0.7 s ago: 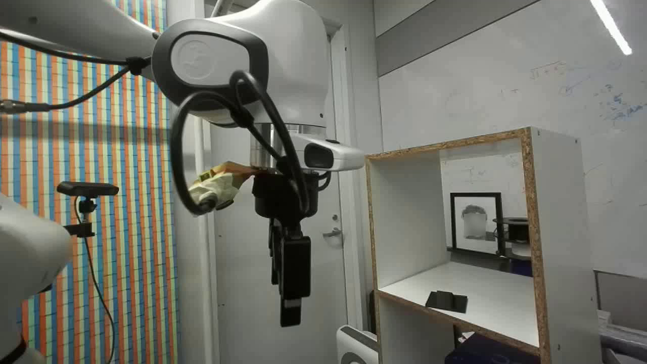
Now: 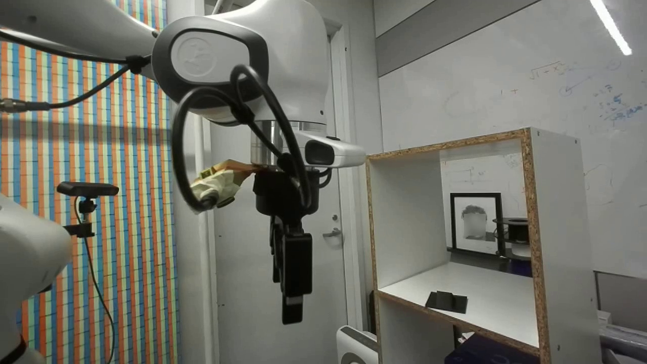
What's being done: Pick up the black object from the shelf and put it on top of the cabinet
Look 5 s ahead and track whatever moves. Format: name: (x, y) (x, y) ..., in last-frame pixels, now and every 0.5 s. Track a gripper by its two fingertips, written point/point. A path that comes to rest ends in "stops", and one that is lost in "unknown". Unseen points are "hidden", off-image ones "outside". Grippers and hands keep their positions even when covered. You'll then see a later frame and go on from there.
black plastic stand: (446, 301) (446, 301) (446, 301) (446, 301) (446, 301) (447, 301) (452, 301) (458, 301) (448, 288) (415, 256) (408, 214)
gripper: (293, 321)/(282, 284) (352, 336)/(310, 302) (446, 326)/(387, 307) (456, 291)/(406, 275) (477, 300)/(426, 282) (483, 310)/(433, 293) (473, 303)/(445, 296) (480, 301)/(454, 295) (486, 304)/(458, 296) (454, 295)/(425, 281) (425, 188)/(399, 177)

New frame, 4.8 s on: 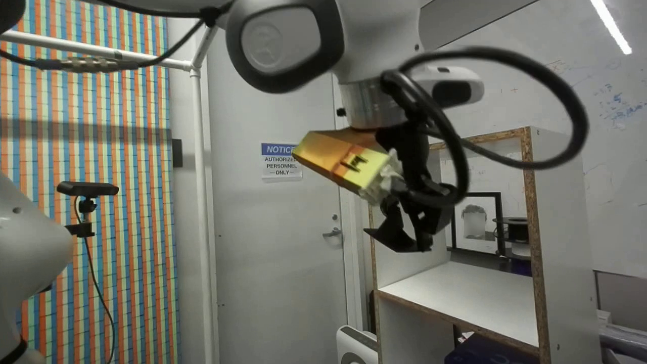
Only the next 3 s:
black plastic stand: (395, 237) (426, 179) (457, 121) (485, 92) (505, 119) (501, 126) (496, 132)
gripper: (425, 249)/(399, 234) (448, 91)/(420, 87) (487, 65)/(461, 60) (518, 99)/(494, 90) (537, 131)/(513, 120) (554, 123)/(510, 102) (520, 100)/(469, 78)

